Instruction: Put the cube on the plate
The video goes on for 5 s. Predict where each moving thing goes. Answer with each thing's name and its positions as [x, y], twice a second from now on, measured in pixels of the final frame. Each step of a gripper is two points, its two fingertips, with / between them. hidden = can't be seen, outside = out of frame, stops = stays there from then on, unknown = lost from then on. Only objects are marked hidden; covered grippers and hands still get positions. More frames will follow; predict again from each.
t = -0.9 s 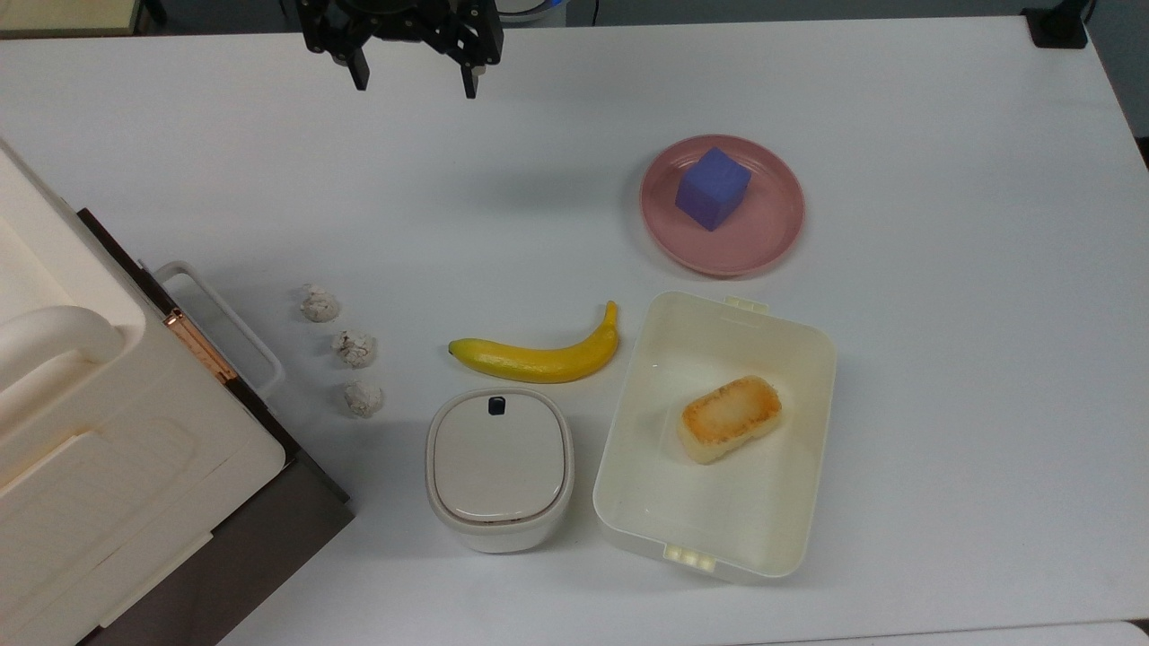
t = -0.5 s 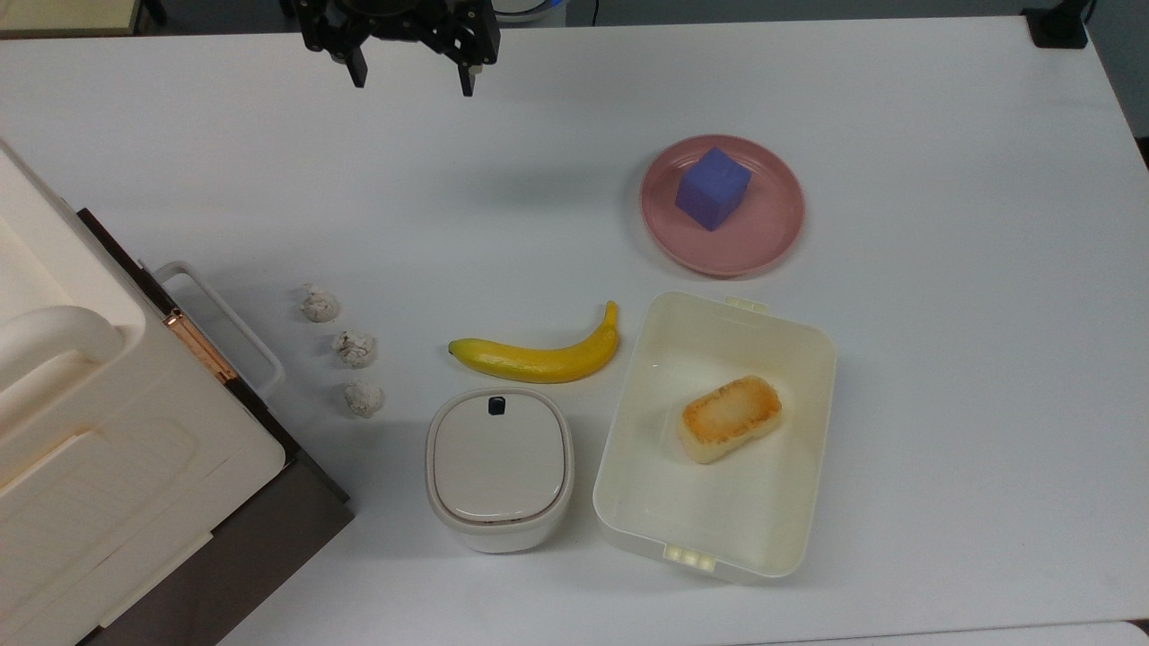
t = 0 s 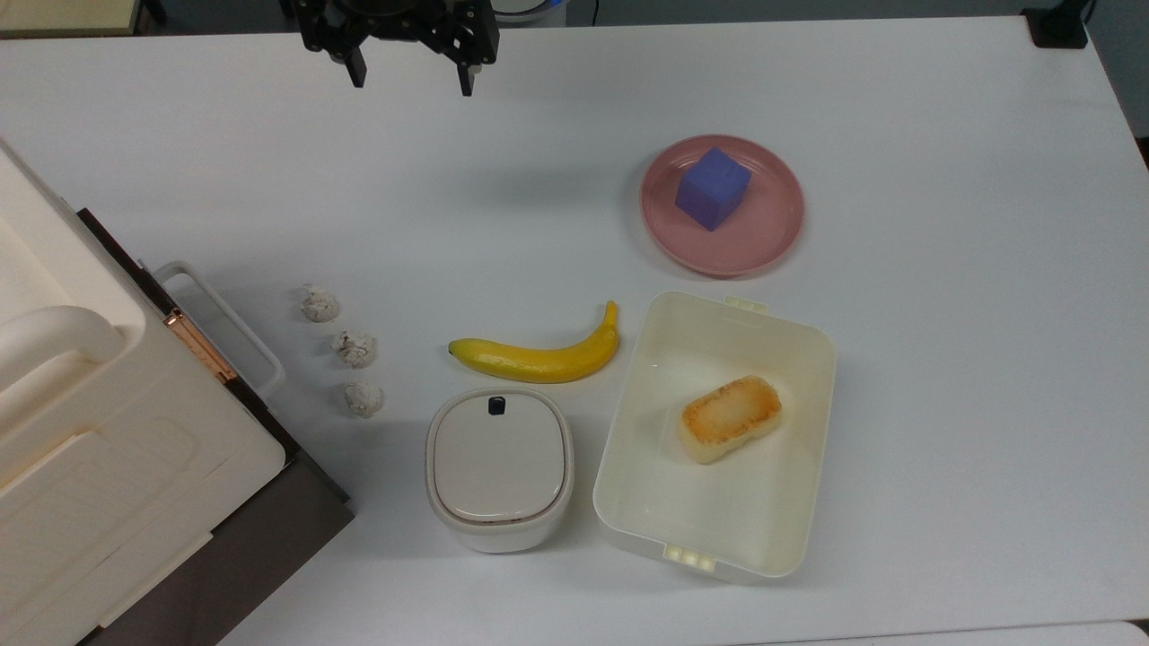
blue cube: [715, 188] [715, 188] [715, 188] [715, 188] [715, 188] [715, 188] [715, 188] [715, 188] [715, 188] [715, 187] [696, 167]
gripper: [365, 80]/[462, 87] [364, 79]/[461, 87] [344, 73]/[443, 80] [332, 64]/[431, 68] [335, 63]/[434, 65] [377, 82]/[473, 76] [520, 127]/[604, 96] [635, 173]/[697, 131] [691, 212]/[740, 167] [711, 209]/[752, 166] [693, 193]/[722, 166]

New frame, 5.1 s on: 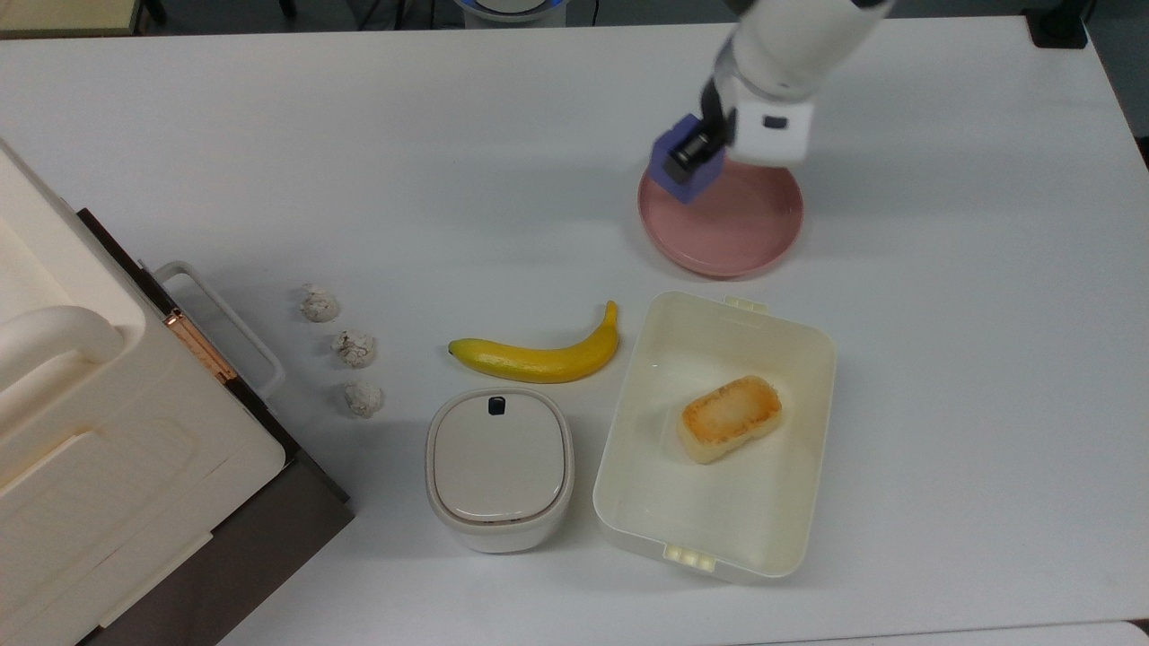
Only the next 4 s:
blue cube: [688, 158] [551, 196] [513, 231] [521, 236] [586, 228] [681, 209] [735, 197] stops
gripper: [677, 179]/[709, 152] [538, 209]/[579, 188] [496, 251]/[535, 234] [496, 253]/[534, 236] [575, 241]/[615, 226] [672, 219]/[713, 206] [721, 208]/[762, 194] [699, 174]/[771, 153] [496, 107]/[589, 107]

